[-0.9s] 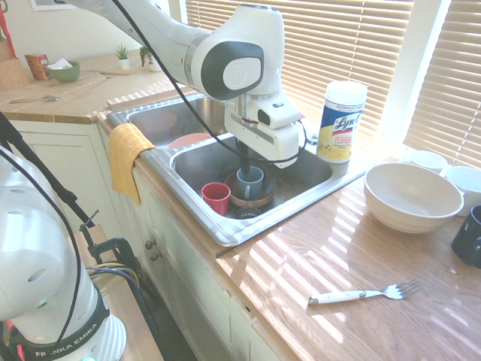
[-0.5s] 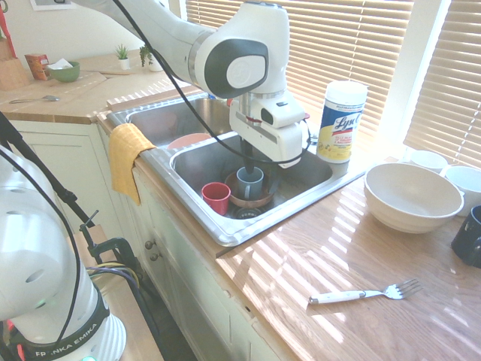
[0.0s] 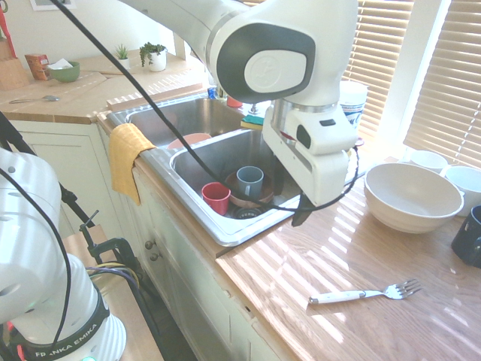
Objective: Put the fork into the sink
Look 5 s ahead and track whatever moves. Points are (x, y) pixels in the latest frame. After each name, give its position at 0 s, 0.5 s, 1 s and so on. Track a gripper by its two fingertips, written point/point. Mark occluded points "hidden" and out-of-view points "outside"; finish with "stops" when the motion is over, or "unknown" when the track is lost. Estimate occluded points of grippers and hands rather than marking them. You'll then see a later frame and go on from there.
white-handled fork: (365, 294) (365, 294) (365, 294) (365, 294) (365, 294) (365, 293) (366, 292) (370, 233) (362, 163) (321, 171) (279, 180)
gripper: (298, 217)/(279, 190) (319, 281)/(299, 241) (338, 290)/(313, 251) (342, 305)/(317, 267) (339, 306)/(316, 268) (334, 305)/(319, 279) (331, 300)/(323, 287) (351, 269)/(350, 268) (315, 142)/(314, 142) (261, 143)/(260, 142) (253, 176)/(252, 176)

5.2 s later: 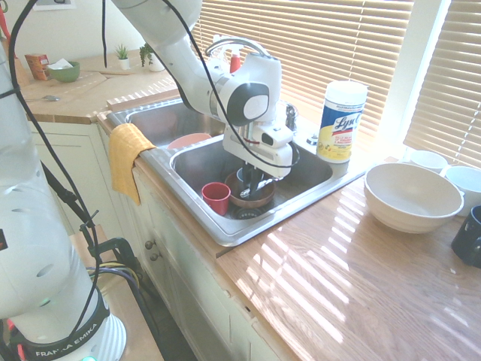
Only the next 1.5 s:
white-handled fork: (262, 183) (258, 196) (253, 201) (252, 204)
gripper: (253, 189)/(252, 189) (251, 201)/(250, 200) (243, 207)/(242, 206) (242, 208)/(241, 208)

